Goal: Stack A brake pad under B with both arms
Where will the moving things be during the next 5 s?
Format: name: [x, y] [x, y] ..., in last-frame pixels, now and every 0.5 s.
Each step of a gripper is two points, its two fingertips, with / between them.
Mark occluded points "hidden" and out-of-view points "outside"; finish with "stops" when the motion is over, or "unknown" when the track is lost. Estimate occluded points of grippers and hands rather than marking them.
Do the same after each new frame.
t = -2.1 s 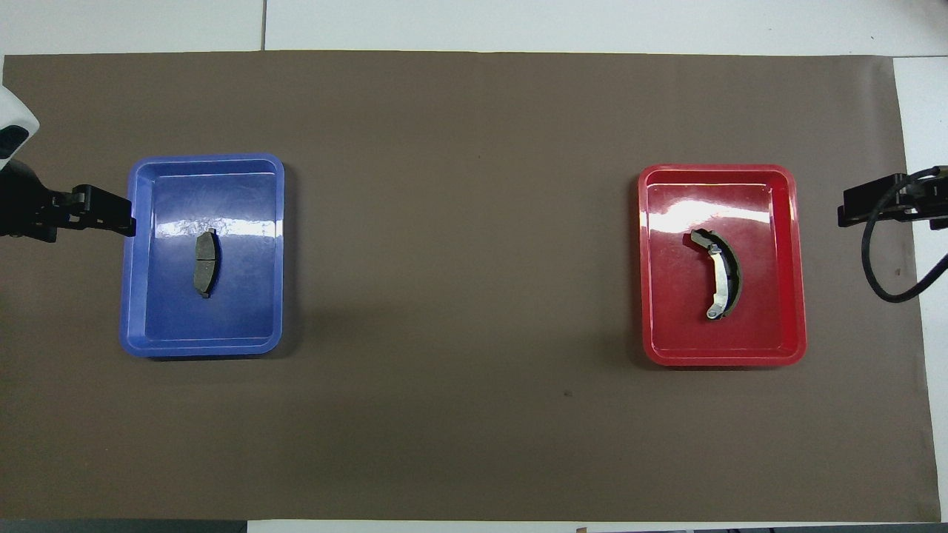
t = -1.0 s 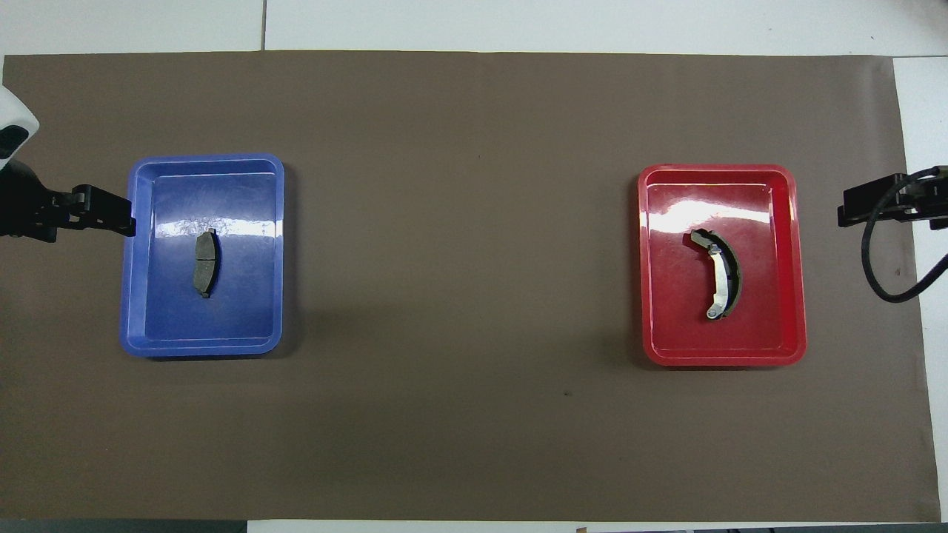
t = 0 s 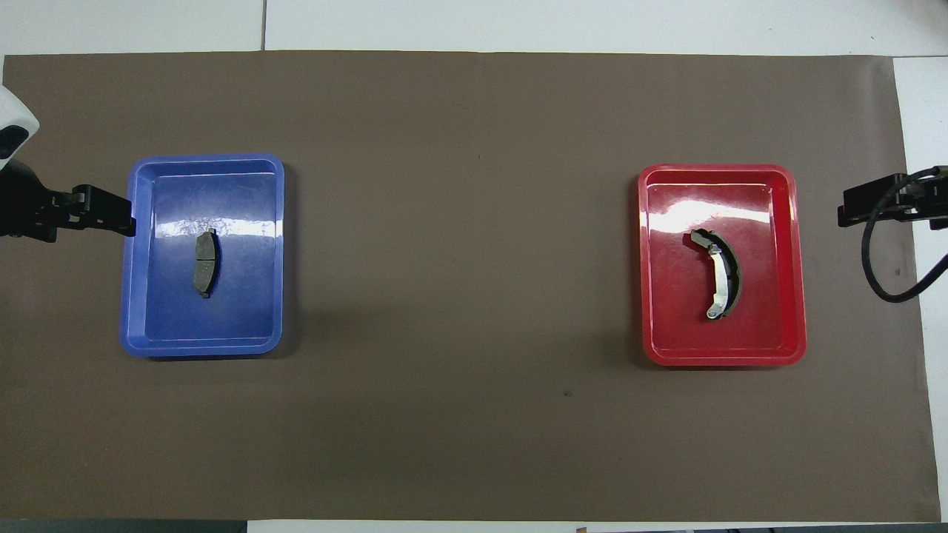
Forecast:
small dark grey brake pad: [206, 262] [206, 262] [206, 262] [206, 262] [206, 262] [206, 262] [206, 262] [203, 264] [198, 261] [232, 246] [331, 247]
robot's left gripper: [123, 225]/[46, 231] [123, 225]/[46, 231] [124, 216]/[49, 222] [172, 209]/[107, 213] [203, 220]/[145, 223] [218, 237]/[164, 238] [217, 243]/[166, 247] [218, 248]/[174, 251] [206, 248]/[185, 249] [239, 202]/[216, 201] [359, 217]/[335, 216]

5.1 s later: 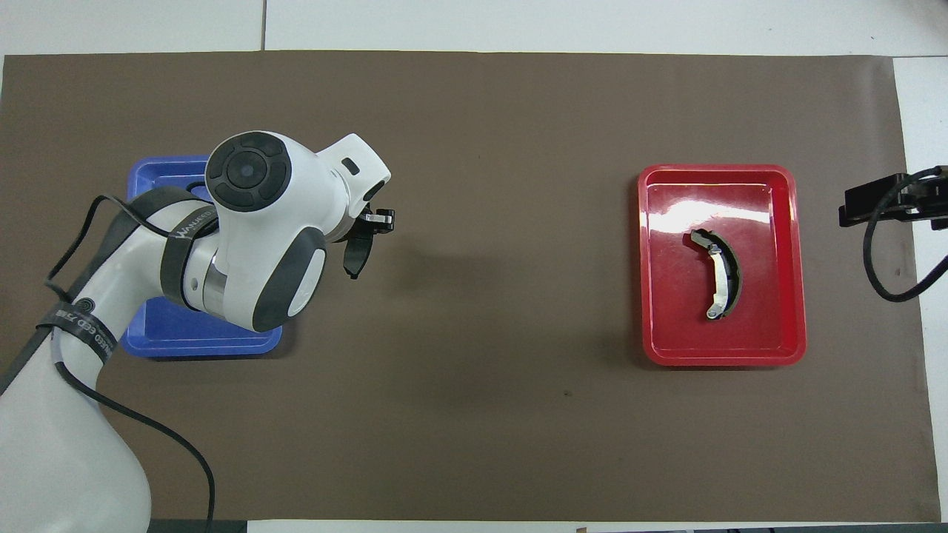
small dark grey brake pad: [358, 247] [412, 268] [431, 275] stops
curved silver and black brake shoe: [718, 272] [718, 272] [718, 272] [718, 272] [718, 272] [718, 272] [718, 272] [718, 272] [708, 265] [690, 252] [572, 261]
robot's left gripper: [371, 222]/[348, 221] [417, 246]/[395, 247] [442, 253]/[421, 256] [450, 240]/[400, 248] [326, 203]/[268, 205] [180, 213]/[112, 209] [129, 232]/[58, 227] [101, 227]/[24, 221] stops
robot's right gripper: [938, 221]/[851, 219] [942, 222]/[854, 219] [942, 222]/[854, 219] [943, 223]/[855, 219] [917, 220]/[835, 217] [810, 239]/[747, 238] [761, 261]/[708, 262] [747, 273]/[698, 275] [736, 271]/[706, 272] [717, 253]/[692, 254] [602, 261]/[577, 262]

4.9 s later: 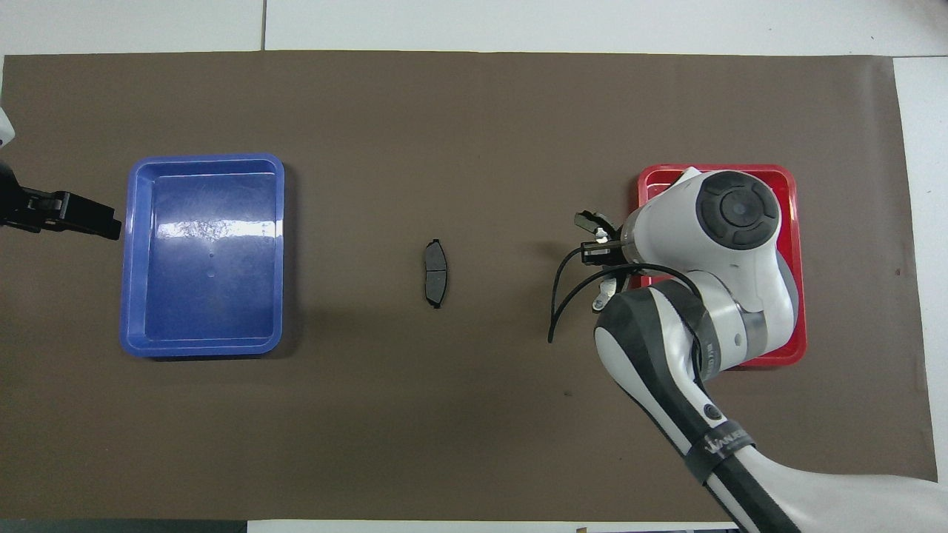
curved silver and black brake shoe: [604, 259] [484, 264] [445, 264] [435, 267] stops
robot's right gripper: [630, 257]/[604, 258] [511, 264]/[486, 263] [467, 253]/[442, 251] [457, 261]/[434, 261] [461, 267]/[438, 265] [458, 269]/[435, 268] [468, 272]/[416, 269] [574, 202]/[513, 193] [730, 185]/[658, 176] [890, 208]/[807, 201] [932, 237]/[844, 228]

